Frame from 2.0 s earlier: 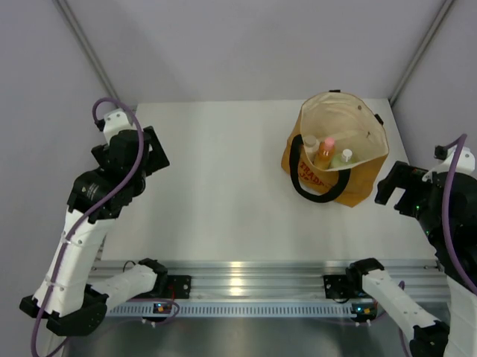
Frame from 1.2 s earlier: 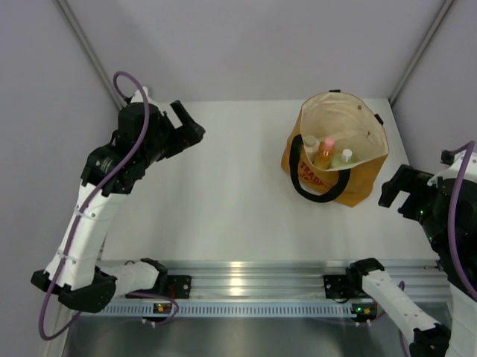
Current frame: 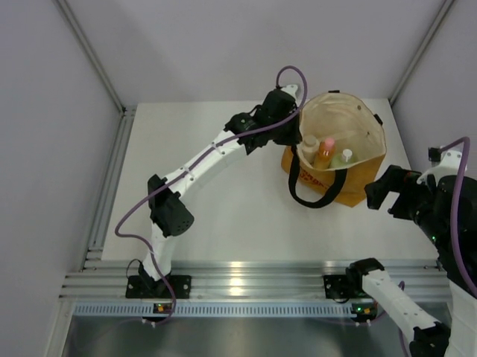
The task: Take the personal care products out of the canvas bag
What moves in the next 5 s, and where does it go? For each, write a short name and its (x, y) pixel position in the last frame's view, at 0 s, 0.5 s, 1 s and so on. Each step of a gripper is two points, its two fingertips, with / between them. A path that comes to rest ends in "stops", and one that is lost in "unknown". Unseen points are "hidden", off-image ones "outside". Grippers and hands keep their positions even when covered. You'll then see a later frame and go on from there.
orange bottle with pink cap: (324, 156) (323, 159) (323, 159) (323, 159) (323, 159) (323, 159) (323, 159) (323, 158) (328, 154) (340, 151) (345, 154)
robot's left gripper: (301, 140)/(301, 140) (296, 159)/(296, 159) (293, 155)/(293, 155) stops
robot's right gripper: (368, 185)/(404, 191) (337, 152)/(364, 155) (317, 143)/(337, 140) (307, 141)/(322, 135) (308, 139)/(322, 132) (319, 144)/(332, 140) (324, 148)/(331, 145) (325, 147)/(332, 145) (333, 137)/(341, 135) (345, 134)/(355, 131) (353, 134)/(363, 131)

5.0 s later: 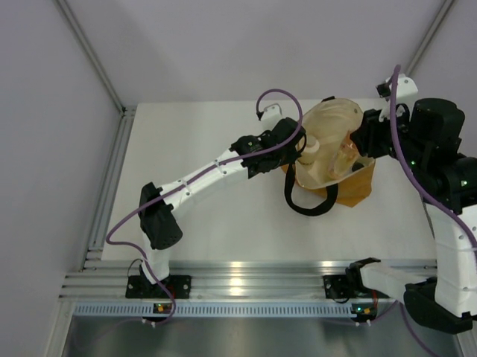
orange bottle with pink cap: (345, 155) (335, 167) (321, 197) (296, 213) (272, 230) (253, 235) stops
robot's right gripper: (353, 134)/(363, 131) (341, 144)/(350, 140) (323, 178)/(329, 172) (302, 202)/(305, 195) (270, 223)/(271, 214) (248, 228)/(248, 219) (245, 229)/(245, 221) (242, 233)/(242, 209) (271, 185)/(282, 161) (308, 143)/(332, 137) (314, 142)/(333, 141)

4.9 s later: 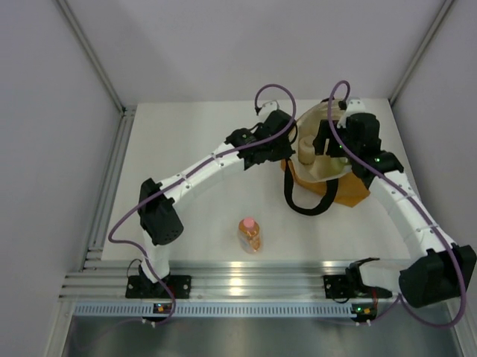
cream bottle with black lettering: (307, 150) (307, 150) (307, 150) (307, 150) (307, 150) (311, 148) (321, 139) (327, 132) (327, 131) (320, 141) (298, 177)
robot's right gripper: (315, 142)/(335, 141) (309, 141)/(326, 140) (304, 139)/(318, 138) (304, 143)/(314, 142) (304, 143)/(314, 142) (307, 136)/(317, 134) (316, 122)/(328, 121) (325, 113)/(338, 112) (328, 107)/(341, 105) (321, 120)/(333, 114) (294, 168)/(301, 158)

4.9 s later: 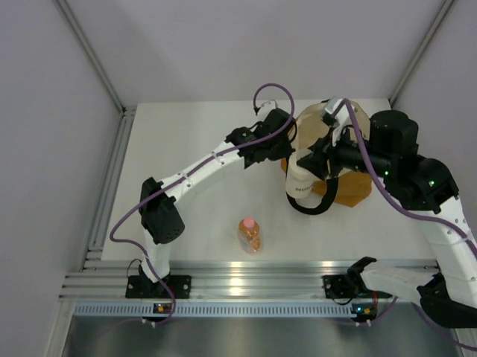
tan canvas bag: (332, 153) (332, 153) (332, 153) (332, 152) (332, 152) (332, 152) (330, 154) (326, 157) (325, 160) stops
cream bottle with black lettering: (300, 174) (285, 195) (270, 215) (265, 223) stops
green pump bottle: hidden hidden (342, 164) (342, 164) (342, 164) hidden hidden hidden hidden (338, 173) (338, 173)
robot's left gripper: (289, 151)/(289, 151) (287, 150)/(287, 150) (285, 148)/(285, 148) (284, 148)/(284, 148) (284, 148)/(284, 148) (286, 147)/(286, 147) (285, 150)/(286, 150) (283, 155)/(283, 155) (282, 160)/(282, 160) (282, 165)/(282, 165) (284, 165)/(284, 165)
robot's right gripper: (298, 160)/(306, 150) (276, 198)/(281, 188) (265, 212)/(269, 203) (260, 219)/(263, 210) (255, 218)/(262, 199) (266, 179)/(280, 163) (313, 152)/(333, 151) (321, 165)/(340, 167) (324, 174)/(344, 175) (321, 175)/(344, 176) (329, 163)/(353, 164)

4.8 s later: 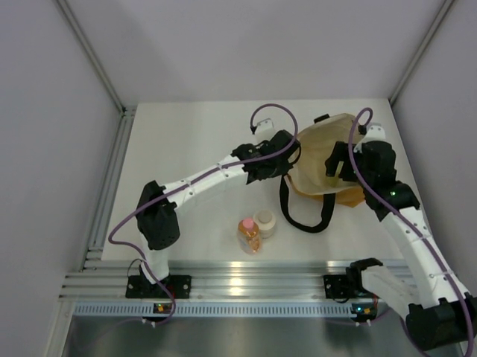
green pump bottle: (338, 173) (338, 173) (338, 171) (338, 170) (338, 169) (335, 169) (331, 169) (329, 169) (330, 167) (334, 163) (339, 159)
robot's right gripper: (328, 162)/(351, 164) (336, 163)/(357, 165) (338, 150)/(358, 150) (337, 155)/(353, 153) (341, 153)/(348, 152) (339, 153)/(346, 152) (331, 152)/(338, 151) (327, 152)/(334, 151) (328, 150)/(336, 148) (332, 138)/(340, 137) (340, 134)/(349, 133)

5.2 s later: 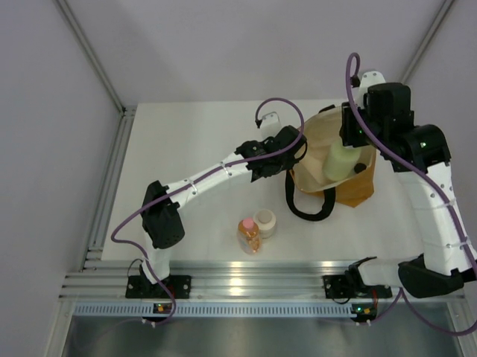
green pump bottle: (342, 158) (346, 160) (342, 170) (330, 193) (311, 206) (296, 213) (290, 224) stops
robot's left gripper: (288, 159)/(288, 159) (287, 158)/(287, 158) (288, 156)/(288, 156) (288, 156)/(288, 156) (288, 155)/(288, 155) (284, 151)/(284, 151) (283, 151)/(283, 151) (284, 150)/(284, 150) (286, 150)/(286, 150) (290, 149)/(290, 149) (299, 152)/(299, 152)
robot's right gripper: (342, 132)/(352, 130) (347, 131)/(356, 129) (340, 141)/(349, 137) (324, 170)/(331, 164) (304, 187)/(310, 180) (288, 196)/(293, 189) (284, 209)/(289, 203) (278, 212)/(286, 204) (283, 187)/(296, 177) (328, 154)/(345, 155) (345, 175)/(364, 179)

